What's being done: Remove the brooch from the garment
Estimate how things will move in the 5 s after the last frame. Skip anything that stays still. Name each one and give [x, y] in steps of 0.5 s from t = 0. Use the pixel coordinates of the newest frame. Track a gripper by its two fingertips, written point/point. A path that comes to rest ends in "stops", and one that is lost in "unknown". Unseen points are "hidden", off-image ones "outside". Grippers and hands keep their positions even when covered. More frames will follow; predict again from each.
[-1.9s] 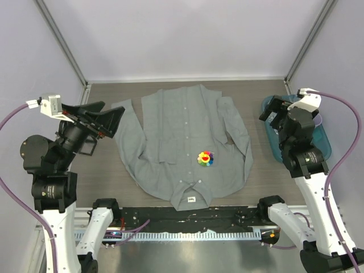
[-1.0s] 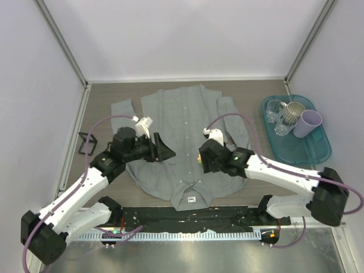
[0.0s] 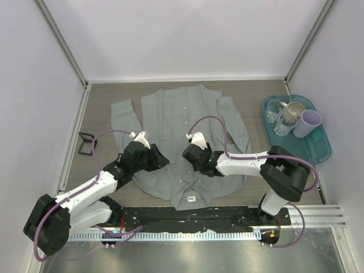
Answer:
rainbow flower brooch: hidden hidden [207, 155] [209, 153] [207, 150] [207, 154] [207, 157] [203, 156] [197, 155] [193, 155] [192, 156]
robot's left gripper: [163, 162]/[168, 161] [168, 158]/[174, 156] [184, 160]/[192, 158] [197, 157]/[202, 156] [194, 160]/[200, 159] [200, 156]/[204, 155] [203, 156]/[205, 156] [200, 155]/[201, 154] [189, 151]/[198, 150] [190, 153]/[197, 150] [187, 155]/[195, 148]
robot's right gripper: [198, 162]/[208, 158] [202, 158]/[204, 158] [209, 161]/[209, 161] [213, 160]/[213, 160] [199, 145]/[201, 145] [204, 149]/[216, 150] [209, 157]/[216, 158] [206, 158]/[212, 159] [198, 152]/[203, 152] [192, 152]/[198, 152] [194, 152]/[194, 152]

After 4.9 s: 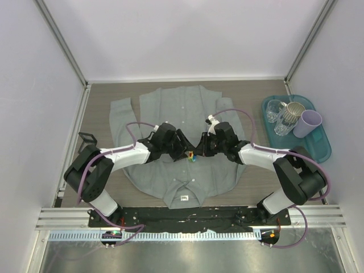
rainbow flower brooch: [192, 156] [191, 156] [195, 155] [200, 154] [199, 158] [199, 158] [198, 158] hidden hidden [197, 153] hidden
robot's left gripper: [187, 155]/[195, 148] [189, 152]/[195, 146] [195, 146]/[195, 146] [203, 146]/[203, 146] [192, 159]/[192, 159] [188, 154]/[190, 153] [190, 161]/[191, 161] [190, 161]/[191, 161] [190, 162]/[190, 162] stops
robot's right gripper: [194, 153]/[194, 152] [192, 155]/[192, 155] [196, 154]/[200, 154] [209, 151]/[213, 152] [202, 154]/[208, 155] [196, 156]/[204, 153] [196, 161]/[205, 156] [196, 159]/[203, 155] [194, 157]/[201, 153] [192, 152]/[201, 149] [192, 155]/[196, 152]

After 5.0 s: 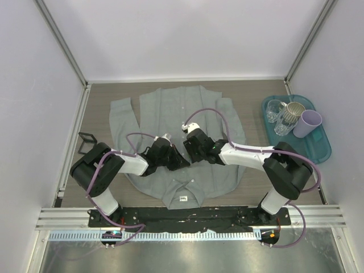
rainbow flower brooch: hidden hidden hidden [199, 147] [200, 148] [198, 150] [202, 152] stops
robot's left gripper: [189, 164]/[189, 164] [189, 164]/[189, 164] [189, 164]/[189, 164] [188, 163]/[189, 163] [193, 161]/[194, 160] [190, 156]/[191, 155] [190, 161]/[192, 160] [193, 163]/[194, 162] [197, 165]/[198, 165] stops
robot's right gripper: [191, 156]/[197, 153] [190, 157]/[198, 152] [195, 150]/[196, 150] [200, 150]/[200, 150] [203, 152]/[203, 152] [196, 151]/[196, 151] [204, 154]/[204, 154] [208, 156]/[209, 157] [205, 152]/[210, 154] [203, 153]/[208, 156] [200, 151]/[206, 154]

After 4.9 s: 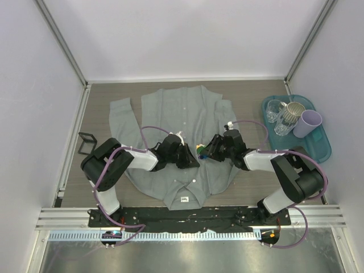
robot's left gripper: [199, 165]/[199, 165] [200, 165]/[200, 165] [200, 164]/[200, 164] [196, 150]/[197, 149] [194, 158]/[194, 158] [195, 158]/[195, 158] [196, 158]/[196, 158] [196, 160]/[196, 159] [191, 151]/[195, 150] [188, 148]/[195, 146] [189, 153]/[191, 152]
robot's right gripper: [201, 152]/[206, 155] [202, 151]/[207, 153] [204, 152]/[205, 153] [204, 153]/[204, 153] [202, 151]/[209, 154] [200, 151]/[207, 154] [198, 152]/[203, 154] [200, 152]/[201, 152] stops

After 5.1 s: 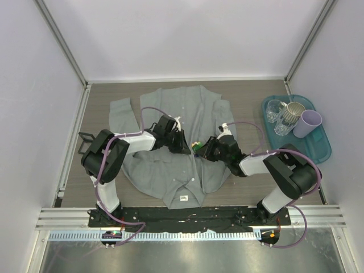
rainbow flower brooch: [197, 148] [197, 148] [197, 148] [197, 147] [196, 147] [196, 146] [196, 147] [199, 146] [212, 149] [225, 152] [232, 152]
robot's right gripper: [197, 151]/[199, 152] [195, 150]/[199, 151] [196, 151]/[197, 151] [195, 151]/[196, 152] [195, 152]/[196, 152] [195, 151]/[196, 152] [196, 152]/[197, 153] [199, 150]/[200, 150] [206, 154]/[208, 153] [224, 155]/[225, 156] [239, 156]/[240, 156]

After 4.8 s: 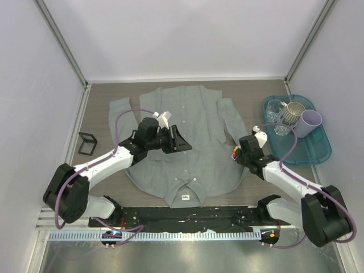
rainbow flower brooch: [238, 153] [222, 151] [210, 148] [206, 143] [202, 138] [202, 140] [202, 145] [202, 155] stops
robot's left gripper: [186, 149]/[192, 147] [186, 152]/[191, 150] [189, 158]/[194, 157] [196, 162]/[200, 160] [202, 158]/[205, 156] [205, 153]/[207, 151] [208, 147]/[210, 144] [196, 136]/[199, 134] [189, 155]/[191, 152] [197, 154]/[198, 152] [194, 155]/[197, 152]
robot's right gripper: [239, 157]/[240, 158] [227, 155]/[228, 155] [209, 150]/[210, 150] [204, 143]/[204, 143] [203, 143]/[204, 143] [204, 144]/[204, 144] [203, 149]/[204, 149] [204, 160]/[205, 161] stops

